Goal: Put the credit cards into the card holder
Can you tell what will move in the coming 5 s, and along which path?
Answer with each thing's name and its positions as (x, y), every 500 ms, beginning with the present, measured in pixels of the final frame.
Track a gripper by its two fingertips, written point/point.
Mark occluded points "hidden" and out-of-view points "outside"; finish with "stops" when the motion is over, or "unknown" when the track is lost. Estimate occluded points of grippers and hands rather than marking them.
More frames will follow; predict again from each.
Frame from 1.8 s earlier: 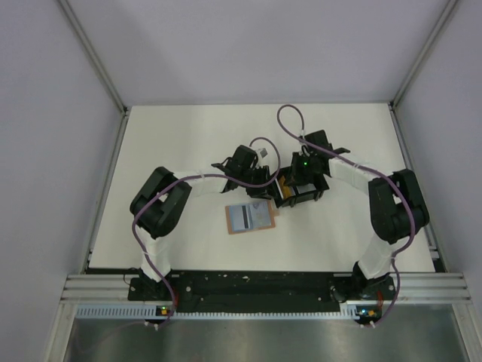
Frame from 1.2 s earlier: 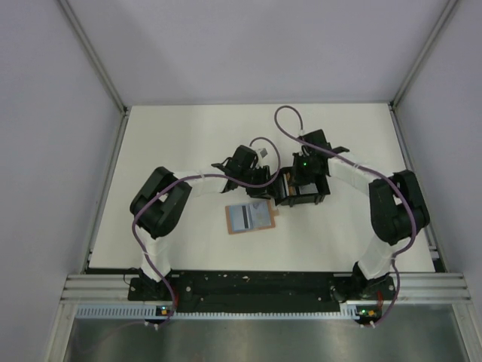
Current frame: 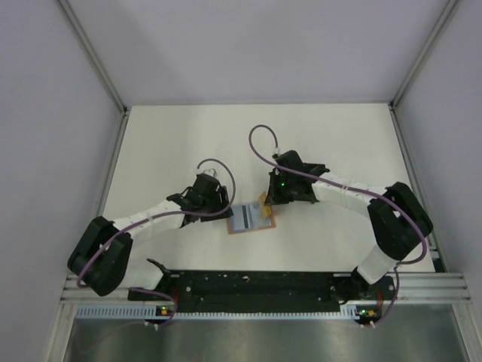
tan card holder: (251, 217) (252, 217) (257, 216) (261, 214) (260, 214) (258, 215) (260, 214) (263, 214) (263, 214) (261, 215) (259, 215)
robot's left gripper: (217, 216)/(232, 213) (228, 221)/(239, 219) (235, 221)/(238, 221) (243, 213)/(246, 212) (239, 215)/(246, 213) (241, 214)/(241, 214) (245, 211)/(247, 210) (246, 210)/(247, 210) (247, 207)/(247, 207) (241, 211)/(241, 211) (237, 214)/(241, 214)
robot's right gripper: (265, 203)/(265, 203) (270, 205)/(270, 205) (269, 205)/(269, 205) (269, 205)/(269, 205) (268, 205)/(268, 205) (268, 205)/(268, 205) (268, 205)/(268, 205) (268, 205)/(268, 205) (272, 197)/(272, 197) (277, 193)/(277, 193) (266, 210)/(266, 210)

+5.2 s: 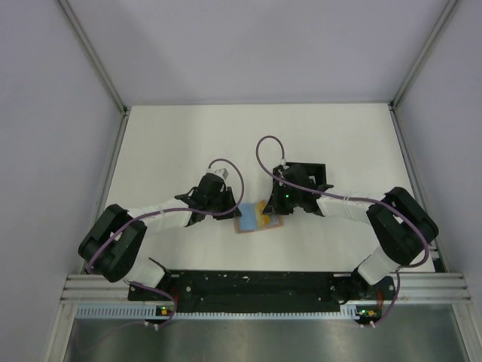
gold credit card: (263, 213) (260, 213) (259, 213) (260, 213) (260, 215) (259, 216) (256, 216) (247, 218) stops
robot's left gripper: (237, 215)/(241, 214) (236, 217)/(237, 217) (237, 217)/(237, 217) (237, 216)/(237, 216) (233, 220)/(233, 220) stops
robot's right gripper: (264, 212)/(264, 212) (261, 212)/(261, 212) (262, 212)/(262, 212) (263, 212)/(263, 212) (262, 214)/(262, 214) (262, 215)/(262, 215) (257, 215)/(257, 215) (248, 218)/(248, 218) (246, 221)/(254, 220) stops

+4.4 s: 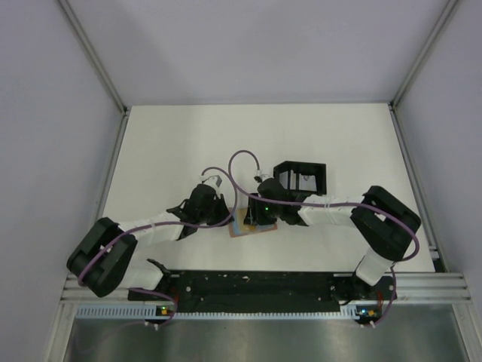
tan card holder: (252, 219) (251, 218) (251, 216) (251, 215) (251, 215) (246, 221) (241, 227) (241, 227) (241, 227) (249, 226) (253, 226)
gold credit card: (246, 220) (245, 219) (244, 216) (242, 216) (241, 216) (236, 221) (231, 227) (231, 227) (231, 227) (237, 226) hidden
robot's left gripper: (231, 218)/(232, 218) (230, 218)/(232, 217) (229, 217)/(230, 217) (229, 217)/(229, 217) (229, 216)/(229, 216) (224, 223)/(224, 223) (219, 225)/(219, 225) (219, 225)/(219, 225) (219, 225)/(219, 225) (233, 218)/(237, 218) (252, 218)/(256, 218)
robot's right gripper: (245, 222)/(253, 221) (243, 221)/(250, 220) (243, 217)/(252, 215) (238, 215)/(247, 214) (239, 215)/(248, 213) (261, 202)/(273, 200) (266, 214)/(277, 212) (267, 220)/(273, 218) (270, 219)/(270, 219) (267, 220)/(267, 220) (266, 221)/(266, 221)

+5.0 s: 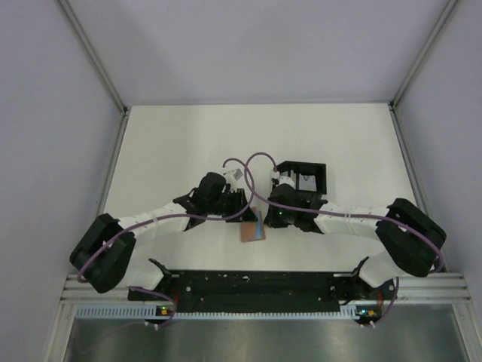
robot's left gripper: (252, 219)/(257, 219) (251, 221)/(255, 221) (247, 220)/(247, 220) (231, 215)/(232, 215) (241, 227)/(241, 227) (249, 229)/(249, 229) (254, 228)/(254, 228) (256, 228)/(256, 228) (256, 228)/(256, 228) (250, 226)/(250, 226) (253, 228)/(253, 228)
robot's right gripper: (266, 221)/(266, 221) (270, 220)/(270, 220) (273, 221)/(273, 221) (274, 221)/(274, 221) (274, 222)/(274, 222) (274, 222)/(274, 222) (267, 223)/(267, 223) (260, 224)/(265, 223) (263, 214)/(266, 214) (280, 222)/(280, 222) (273, 224)/(273, 224)

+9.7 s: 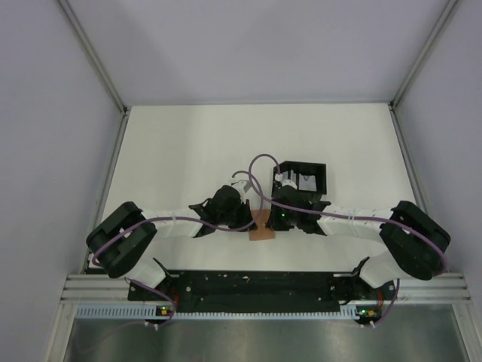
robot's right gripper: (267, 225)/(267, 225) (267, 223)/(267, 223) (264, 225)/(264, 225) (269, 214)/(269, 214) (274, 219)/(274, 219) (272, 220)/(272, 220) (270, 221)/(270, 221) (268, 221)/(268, 221) (267, 220)/(267, 220) (264, 216)/(264, 216) (262, 215)/(263, 215)

